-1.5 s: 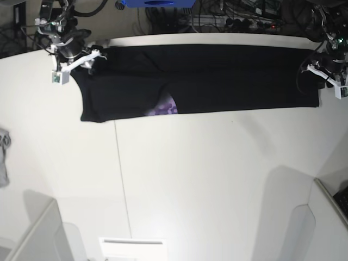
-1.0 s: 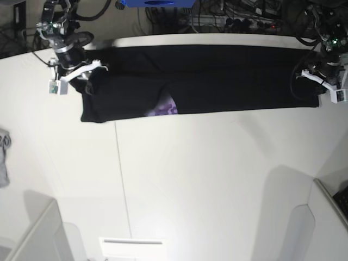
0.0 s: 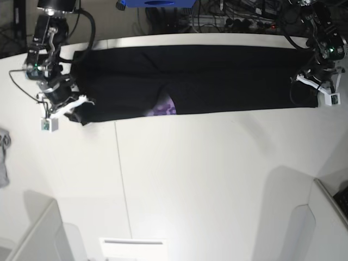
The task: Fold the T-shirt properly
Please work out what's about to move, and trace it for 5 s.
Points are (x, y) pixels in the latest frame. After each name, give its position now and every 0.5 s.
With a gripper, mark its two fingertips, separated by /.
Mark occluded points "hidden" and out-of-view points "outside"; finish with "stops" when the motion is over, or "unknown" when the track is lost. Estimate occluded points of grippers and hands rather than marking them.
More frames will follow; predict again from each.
black printed T-shirt: (194, 81) (194, 93) (193, 104) (193, 104) (193, 104) (193, 104) (195, 104) (202, 102) (193, 103) (185, 104) (177, 105)
robot's left gripper: (310, 95)/(310, 95) (301, 98)/(301, 98) (299, 112)/(299, 112) (324, 110)/(324, 110) (332, 102)/(310, 110) (314, 106)/(296, 115) (302, 108)/(301, 109) (313, 109)/(312, 109) (282, 105)/(280, 105) (250, 109)/(249, 108) (219, 117)/(217, 116)
robot's right gripper: (77, 125)/(77, 125) (93, 108)/(93, 108) (86, 126)/(86, 126) (90, 134)/(90, 134) (91, 124)/(91, 124) (101, 123)/(101, 123) (103, 123)/(103, 123) stops

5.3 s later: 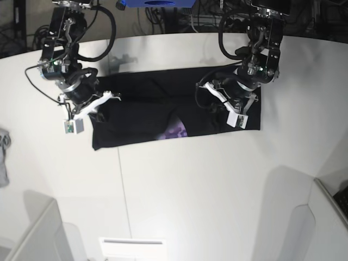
robot's left gripper: (207, 112)/(206, 111) (205, 115)/(204, 115) (205, 115)/(204, 115) (205, 113)/(204, 113) (198, 111)/(196, 111) (198, 111)/(196, 111) (199, 111)/(197, 110) (199, 109)/(197, 109) (199, 115)/(192, 113) (193, 117)/(183, 115) (162, 123)/(151, 119)

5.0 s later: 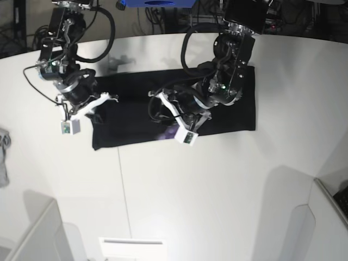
black printed T-shirt: (171, 105) (171, 105) (171, 105) (170, 105) (170, 105) (170, 105) (170, 105) (170, 105) (169, 105) (158, 110) (150, 115)
robot's left gripper: (162, 123)/(151, 119) (223, 127)/(223, 127) (227, 113)/(226, 113) (177, 115)/(176, 115) (231, 125)/(231, 125) (295, 96)/(295, 96) (268, 97)/(268, 97) (258, 103)/(258, 103) (254, 105)/(254, 105) (229, 112)/(228, 112) (203, 116)/(202, 116)
robot's right gripper: (101, 126)/(101, 126) (84, 124)/(78, 122) (87, 131)/(78, 130) (69, 121)/(69, 121) (78, 120)/(65, 117) (105, 126)/(85, 123) (105, 120)/(86, 116) (109, 119)/(91, 115) (113, 121)/(103, 119) (95, 123)/(94, 122) (112, 141)/(110, 140)

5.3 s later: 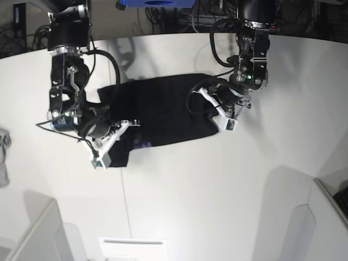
black printed T-shirt: (155, 114) (162, 111) (167, 110) (171, 110) (172, 109) (172, 109) (172, 108) (172, 108) (173, 108) (175, 105) (175, 105)
robot's left gripper: (203, 117)/(203, 117) (204, 116)/(204, 116) (204, 115)/(204, 115) (204, 115)/(204, 115) (204, 115)/(204, 115) (206, 114)/(206, 114) (252, 102)/(252, 102) (284, 87)/(284, 87) (287, 88)/(287, 88) (287, 87)/(286, 87) (247, 97)/(246, 97)
robot's right gripper: (125, 139)/(123, 139) (142, 127)/(140, 127) (157, 127)/(156, 127) (180, 123)/(178, 123) (187, 117)/(185, 117) (184, 116)/(182, 115) (193, 118)/(174, 115) (210, 116)/(190, 116) (232, 101)/(212, 107) (166, 139)/(162, 139) (158, 137)/(158, 137)

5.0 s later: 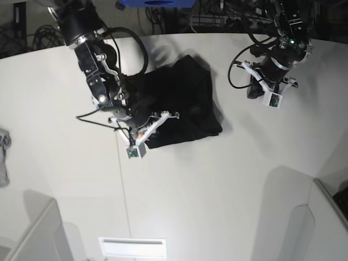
black printed T-shirt: (175, 105) (175, 105) (175, 105) (175, 105) (175, 105) (177, 103) (188, 99) (191, 97) (184, 96) (172, 92) (169, 90)
robot's left gripper: (247, 97)/(246, 97) (195, 116)/(195, 116) (228, 136)/(228, 136) (233, 125)/(223, 125) (209, 116)/(187, 117) (194, 110)/(191, 110) (201, 115)/(199, 113) (193, 118)/(193, 114) (180, 115)/(181, 111) (162, 102)/(164, 98) (159, 101)/(161, 97)
robot's right gripper: (158, 137)/(158, 137) (148, 148)/(148, 148) (151, 157)/(151, 157) (131, 140)/(131, 140) (132, 138)/(131, 138) (127, 129)/(127, 129) (110, 116)/(110, 116) (93, 93)/(93, 93) (100, 86)/(100, 86) (100, 86)/(100, 86) (100, 84)/(100, 84)

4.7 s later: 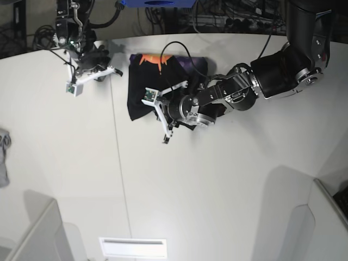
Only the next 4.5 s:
robot's left gripper: (159, 102)/(161, 98) (157, 107)/(161, 96) (154, 135)/(161, 111) (163, 153)/(163, 153) (206, 97)/(206, 97) (238, 37)/(238, 37) outside outside outside (226, 3)/(226, 3)
robot's right gripper: (100, 83)/(100, 83) (100, 84)/(100, 84) (101, 84)/(101, 84) (91, 87)/(90, 87) (97, 81)/(97, 81) (90, 47)/(90, 47) outside outside outside outside

